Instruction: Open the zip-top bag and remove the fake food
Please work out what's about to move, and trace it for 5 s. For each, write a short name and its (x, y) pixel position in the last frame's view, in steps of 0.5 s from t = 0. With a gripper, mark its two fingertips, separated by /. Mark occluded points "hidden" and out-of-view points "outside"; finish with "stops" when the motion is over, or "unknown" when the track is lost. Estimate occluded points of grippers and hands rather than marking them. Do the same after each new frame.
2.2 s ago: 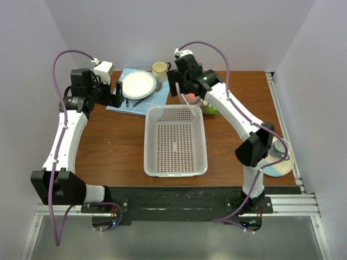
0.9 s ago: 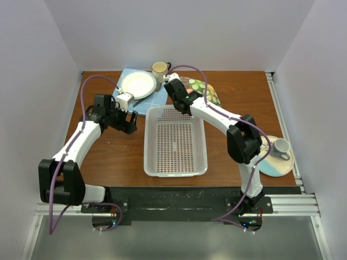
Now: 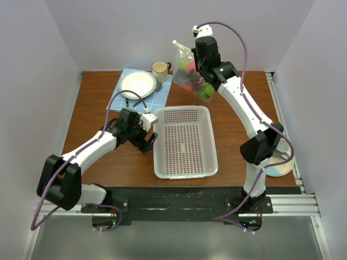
clear polka-dot zip-top bag: (192, 73) (180, 83) (155, 96) (136, 113) (127, 117) (123, 127) (129, 135) (131, 136) (132, 136) (133, 132) (136, 131)
white perforated plastic basket: (184, 142) (190, 142) stops
pink fake peach: (192, 67) (179, 76) (155, 91) (133, 109) (121, 113) (120, 123) (127, 131) (129, 133) (131, 133) (134, 129) (137, 128)
round green fake fruit: (184, 66) (170, 77) (144, 93) (124, 106) hidden (119, 123) (120, 125) (122, 126) (124, 127) (125, 123) (125, 122)
robot's left gripper: (140, 136)/(152, 147) (146, 122)/(158, 134) (87, 99)/(102, 107) (98, 116)/(106, 124) (93, 114)/(101, 122) (83, 114)/(92, 121) (103, 116)/(110, 126) (112, 115)/(117, 127) (121, 115)/(123, 121) (121, 113)/(122, 114) (119, 109)/(120, 111)
robot's right gripper: (204, 60)/(204, 60) (194, 58)/(194, 58) (157, 80)/(157, 80) (140, 96)/(140, 96) (125, 105)/(125, 105) (121, 113)/(121, 113) (142, 138)/(142, 138) (142, 138)/(142, 138) (142, 137)/(142, 137) (147, 130)/(147, 130) (131, 111)/(144, 104)

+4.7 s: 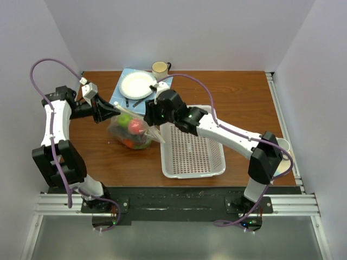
clear polka-dot zip-top bag: (134, 128) (137, 132) (137, 133) (137, 132) (137, 133) (138, 134) (139, 135) stops
pink fake peach: (136, 127) (137, 128) (137, 129) (137, 129) (137, 130) (137, 130) (138, 132) (139, 133) stops
round green fake fruit: (125, 120) (126, 122) (125, 123) (126, 123) (126, 125) (126, 125) (126, 128) stops
robot's left gripper: (120, 110)/(120, 111) (120, 110)/(120, 112) (120, 110)/(120, 113) (120, 111)/(121, 114) (120, 112)/(121, 114) (120, 112)/(121, 115) (120, 113)/(121, 115) (121, 113)/(121, 115) (119, 109)/(123, 122) (132, 118)/(132, 121) (132, 119)/(132, 119)
robot's right gripper: (144, 119)/(152, 116) (121, 112)/(132, 104) (118, 117)/(124, 112) (119, 109)/(122, 107) (119, 109)/(123, 106) (120, 109)/(121, 108) (121, 112)/(121, 111) (127, 116)/(127, 116) stops

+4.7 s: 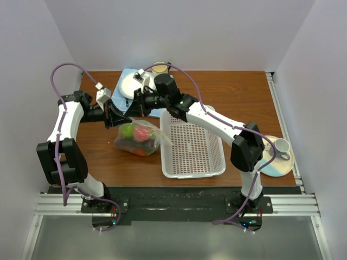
clear polka-dot zip-top bag: (140, 137) (140, 137) (139, 135) (129, 130) (130, 130) (134, 132) stops
pink fake peach: (141, 133) (141, 133) (140, 132) (131, 129) (132, 130) (136, 132) (136, 132) (134, 132) (131, 134) stops
round green fake fruit: (127, 130) (127, 129) (127, 127) (120, 123) (122, 123) (125, 125) (124, 126) (125, 126) (129, 125) stops
yellow-green fake mango: (151, 135) (151, 135) (150, 135) hidden hidden hidden hidden hidden (143, 134) (143, 136) (146, 136)
robot's left gripper: (132, 119)/(132, 119) (131, 118)/(131, 118) (130, 117)/(130, 117) (108, 102)/(108, 102) (122, 111)/(122, 111) (124, 112)/(124, 112) (124, 113)/(124, 113) (123, 114)/(124, 115) (116, 91)/(122, 109) (120, 103)/(126, 116) (128, 113)/(129, 115)
robot's right gripper: (126, 115)/(127, 114) (127, 115)/(127, 114) (137, 122)/(137, 121) (154, 134)/(154, 133) (149, 135)/(158, 127) (144, 125)/(150, 121) (145, 126)/(149, 123) (147, 122)/(147, 122) (135, 119)/(135, 119) (132, 119)/(132, 119) (130, 117)/(130, 117)

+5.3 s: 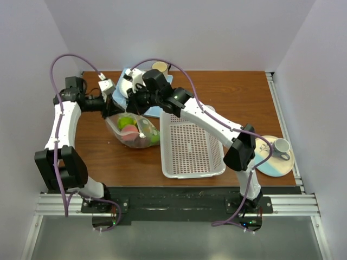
clear polka-dot zip-top bag: (133, 131) (110, 115) (115, 130) (115, 133) (118, 134) (118, 133) (119, 133) (119, 135) stops
pink fake peach: (130, 133) (109, 119) (123, 130) (125, 132) (129, 136) (131, 138) (129, 138) hidden hidden hidden hidden
robot's left gripper: (124, 110)/(124, 110) (108, 112)/(108, 112) (122, 134)/(122, 134) (123, 136)/(123, 136) (124, 136)/(124, 136) (124, 132)/(124, 132) (124, 137)/(124, 137) (112, 119)/(120, 130) (104, 119)/(111, 125) (114, 120)/(120, 127) (114, 122)/(120, 128)
robot's right gripper: (128, 110)/(128, 110) (136, 105)/(144, 101) (133, 154)/(137, 149) (124, 138)/(130, 135) (133, 138)/(137, 135) (146, 152)/(148, 151) (127, 141)/(137, 135) (126, 146)/(139, 138) (128, 144)/(141, 136) (126, 147)/(138, 139) (129, 150)/(140, 143)

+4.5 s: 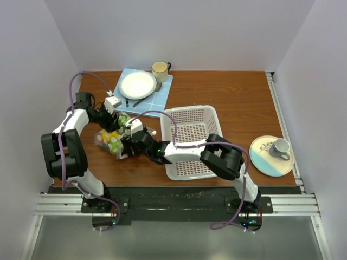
clear polka-dot zip-top bag: (119, 136) (120, 137) (121, 138) (121, 139) (120, 140) (119, 140) (119, 141) stops
pink fake peach: hidden hidden (150, 138) hidden (188, 140) (194, 142) (194, 142) (193, 145) stops
round green fake fruit: hidden hidden (136, 147) (133, 148) (132, 149) (130, 148) hidden hidden hidden (181, 136) hidden
yellow-green fake mango: hidden hidden (130, 131) (130, 131) (130, 131) hidden hidden hidden (130, 136) (131, 139) (130, 139)
robot's left gripper: (113, 120)/(120, 127) (114, 122)/(120, 128) (113, 122)/(119, 128) (113, 123)/(118, 128) (112, 124)/(118, 129) (112, 125)/(118, 130) (113, 126)/(118, 131) (113, 126)/(118, 132) (113, 127)/(118, 132) (114, 122)/(115, 123) (107, 127)/(114, 133)
robot's right gripper: (126, 147)/(138, 139) (128, 150)/(140, 143) (142, 144)/(154, 136) (185, 140)/(199, 137) (154, 147)/(171, 137) (133, 161)/(147, 148) (123, 157)/(137, 144) (136, 154)/(145, 146) (179, 129)/(191, 125) (174, 134)/(192, 128) (166, 137)/(185, 129)

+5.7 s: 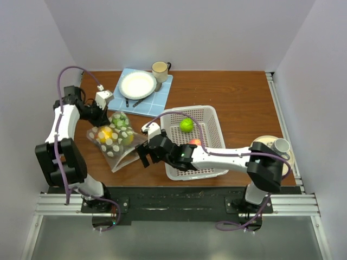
clear polka-dot zip-top bag: (115, 140) (116, 145) (116, 146) (114, 145) (114, 146) (114, 146) (114, 146) (114, 148) (114, 148) (118, 148) (123, 148)
yellow-green fake mango: (127, 139) (130, 153) (130, 158) hidden hidden (132, 157) (132, 157) (130, 158) (131, 159) (154, 152) (176, 144)
robot's left gripper: (110, 123)/(110, 123) (117, 127)/(117, 127) (111, 134)/(111, 134) (110, 136)/(110, 136) (110, 137)/(110, 137) (110, 137)/(110, 137) (110, 138)/(110, 138) (111, 138)/(111, 138) (110, 137)/(110, 137) (111, 137)/(111, 137) (116, 135)/(116, 135)
robot's right gripper: (141, 157)/(157, 146) (137, 157)/(153, 146) (137, 169)/(150, 157) (125, 167)/(138, 155) (125, 159)/(138, 147) (126, 156)/(138, 144) (122, 157)/(134, 146) (125, 163)/(137, 153) (130, 162)/(137, 156) (161, 138)/(171, 132) (172, 140)/(190, 133)

